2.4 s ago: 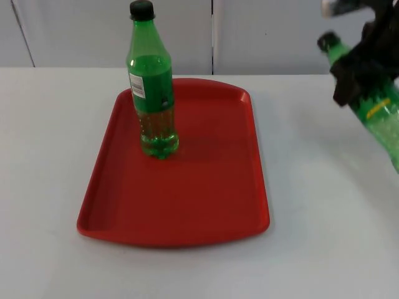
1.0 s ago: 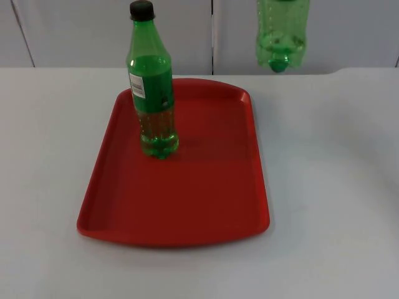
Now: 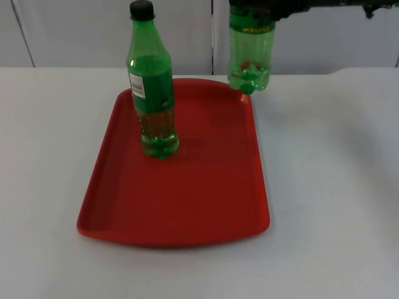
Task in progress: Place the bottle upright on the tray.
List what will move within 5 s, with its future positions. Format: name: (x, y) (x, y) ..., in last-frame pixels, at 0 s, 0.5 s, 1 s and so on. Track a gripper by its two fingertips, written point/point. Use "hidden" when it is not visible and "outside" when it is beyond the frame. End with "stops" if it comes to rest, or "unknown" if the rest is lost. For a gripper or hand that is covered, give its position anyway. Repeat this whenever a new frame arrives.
green plastic soda bottle: (252, 24) (224, 45) (216, 61) stops
robot's right gripper: outside (206, 29)/(218, 16) (200, 49)/(211, 35) (199, 51)/(210, 37) (200, 50)/(211, 37) (198, 53)/(214, 34) (197, 55)/(217, 32) (199, 68)/(216, 42) (209, 81)/(227, 60) (241, 90)/(259, 76) (282, 74)/(310, 64)

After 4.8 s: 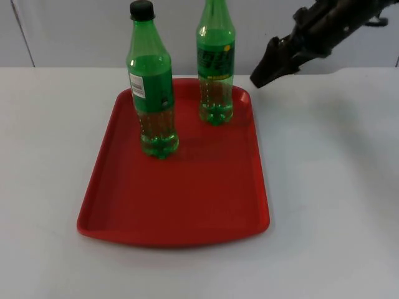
robot's right gripper: (260, 79)/(282, 67) (295, 51)/(328, 46) outside (376, 2)/outside outside outside outside stops

